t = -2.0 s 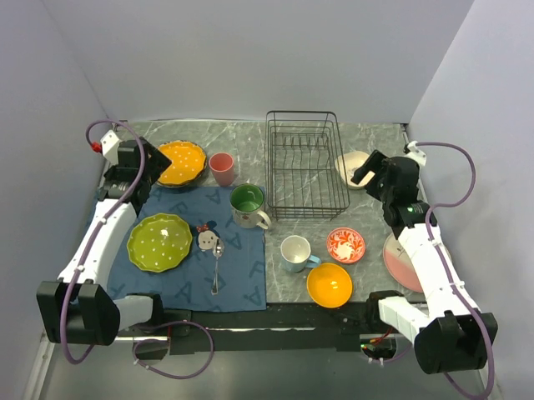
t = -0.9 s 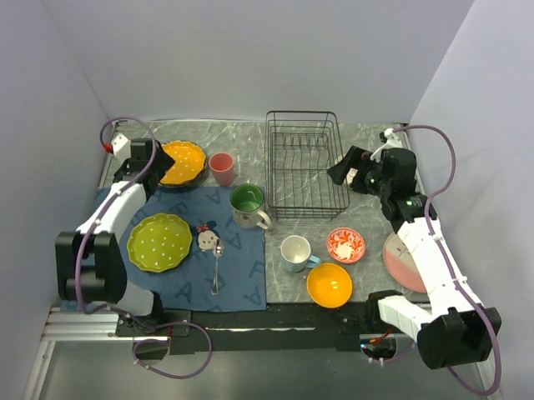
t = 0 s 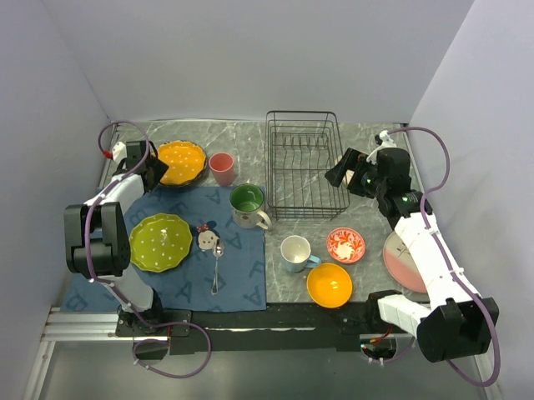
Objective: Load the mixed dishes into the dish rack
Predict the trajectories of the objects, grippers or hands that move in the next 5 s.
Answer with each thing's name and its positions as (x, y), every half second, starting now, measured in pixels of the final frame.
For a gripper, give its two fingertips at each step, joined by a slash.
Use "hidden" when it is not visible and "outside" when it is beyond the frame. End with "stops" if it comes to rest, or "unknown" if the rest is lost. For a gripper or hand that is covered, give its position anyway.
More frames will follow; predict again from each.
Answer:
orange polka-dot plate: (178, 162) (178, 162) (178, 162) (176, 163) (175, 165) (175, 161) (175, 146) (195, 139) (227, 145) (241, 155) (243, 157)
robot's left gripper: (154, 182)/(163, 169) (156, 183)/(164, 172) (161, 182)/(164, 177) (160, 181)/(160, 181) (152, 177)/(152, 177) (150, 171)/(150, 170) (146, 159)/(146, 159) (162, 142)/(163, 142) (195, 146)/(195, 145) (212, 155)/(212, 155) (211, 158)/(211, 158)
robot's right gripper: (327, 174)/(350, 182) (327, 176)/(351, 184) (328, 176)/(351, 184) (326, 177)/(349, 185) (316, 180)/(339, 187) (302, 178)/(324, 183) (288, 178)/(310, 181) (275, 171)/(296, 172) (265, 167)/(284, 169) (258, 166)/(276, 170) (262, 158)/(266, 159)

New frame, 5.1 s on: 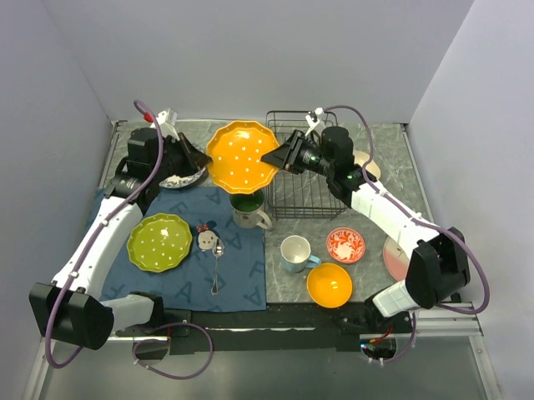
orange polka-dot plate: (243, 157) (242, 176) (243, 178) (246, 176) (249, 177) (244, 163) (252, 143) (269, 141) hidden hidden (275, 139)
robot's left gripper: (211, 158)/(211, 158) (206, 150)/(224, 147) (204, 152)/(224, 150) (221, 168)/(232, 172) (225, 172)/(228, 173) (219, 159)/(224, 160) (230, 141)/(235, 141) (256, 137)/(262, 137) (262, 131)/(268, 131) (266, 138)/(272, 137) (268, 139)/(273, 139)
robot's right gripper: (262, 158)/(266, 160) (262, 172)/(265, 172) (264, 175)/(266, 175) (264, 171)/(267, 171) (268, 168)/(271, 168) (270, 153)/(288, 153) (303, 152)/(328, 160) (317, 167)/(344, 176) (320, 180)/(346, 189) (322, 181)/(349, 190) (323, 185)/(350, 194)

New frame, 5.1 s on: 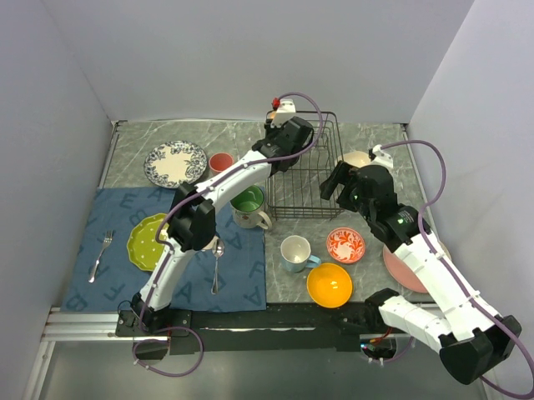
robot's left gripper: (268, 139)/(273, 139) (269, 138)/(276, 138) (271, 140)/(285, 141) (261, 135)/(289, 135) (198, 134)/(224, 123) (156, 174)/(175, 154) (157, 193)/(172, 173) (163, 197)/(174, 183) (166, 187)/(168, 185) (165, 180)/(165, 179) (163, 181)/(163, 181)

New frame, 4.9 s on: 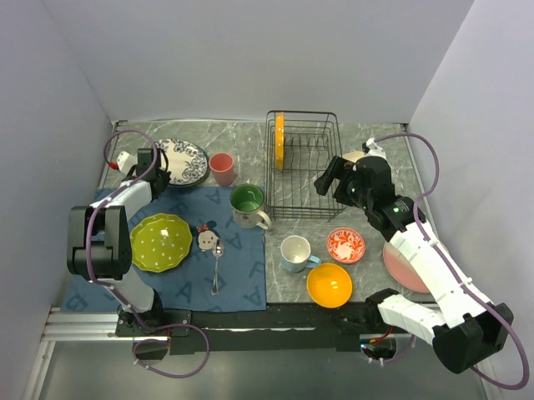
blue floral plate: (177, 162) (174, 162) (174, 159) (174, 155) (175, 145) (190, 139) (210, 143) (223, 146) (226, 150) (225, 151) (224, 153)
robot's left gripper: (163, 181)/(163, 181) (157, 178)/(157, 177) (154, 166)/(154, 165) (152, 159)/(152, 158) (152, 148)/(152, 148) (159, 142)/(159, 142) (187, 149)/(187, 149) (194, 150)/(194, 150) stops
robot's right gripper: (317, 182)/(342, 191) (317, 182)/(342, 191) (310, 183)/(334, 191) (302, 182)/(326, 187) (284, 174)/(306, 171) (243, 186)/(263, 167) (220, 186)/(241, 163) (208, 187)/(229, 162) (200, 183)/(220, 162) (207, 178)/(224, 161) (218, 175)/(224, 169)

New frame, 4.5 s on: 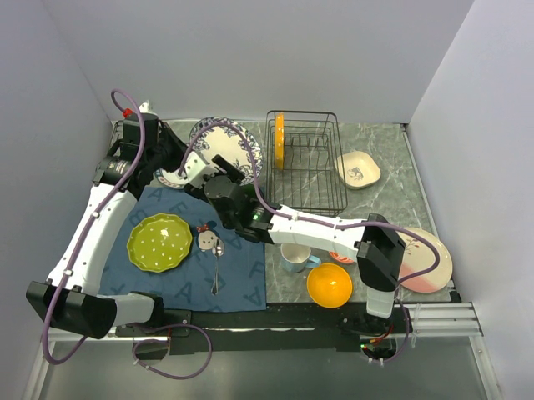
blue floral plate: (225, 151) (224, 154) (223, 151) (226, 149) (233, 143) (236, 138) hidden hidden (305, 138) (298, 143) (296, 139)
robot's left gripper: (195, 153)/(195, 152) (196, 152)/(196, 151) (195, 148)/(196, 148) (191, 146)/(199, 140) (180, 142)/(201, 125) (157, 135)/(180, 116) (161, 139)/(184, 121) (162, 141)/(185, 124) (162, 142)/(186, 125) stops
robot's right gripper: (207, 178)/(224, 162) (218, 174)/(224, 169) (218, 171)/(219, 170) (219, 169)/(220, 168) (224, 164)/(226, 163) (255, 142)/(257, 141) (312, 132)/(314, 132) (316, 141)/(318, 141) (302, 134)/(303, 134) (298, 141)/(300, 141) (296, 135)/(297, 135)

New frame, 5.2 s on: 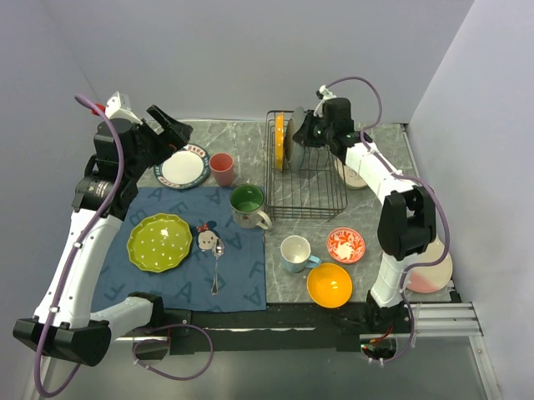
robot's left gripper: (166, 144)/(190, 127) (167, 145)/(190, 128) (167, 145)/(191, 128) (167, 145)/(191, 129) (166, 148)/(190, 131) (165, 149)/(189, 132) (155, 154)/(178, 135) (150, 172)/(167, 149) (154, 183)/(169, 166) (159, 188)/(170, 175) (161, 186)/(169, 176)
robot's right gripper: (295, 137)/(297, 137) (294, 135)/(295, 136) (285, 124)/(300, 126) (279, 125)/(293, 127) (282, 124)/(297, 127) (290, 117)/(313, 123) (305, 113)/(331, 119) (309, 135)/(334, 138) (308, 150)/(332, 154) (309, 154)/(332, 158) (309, 155)/(332, 159)

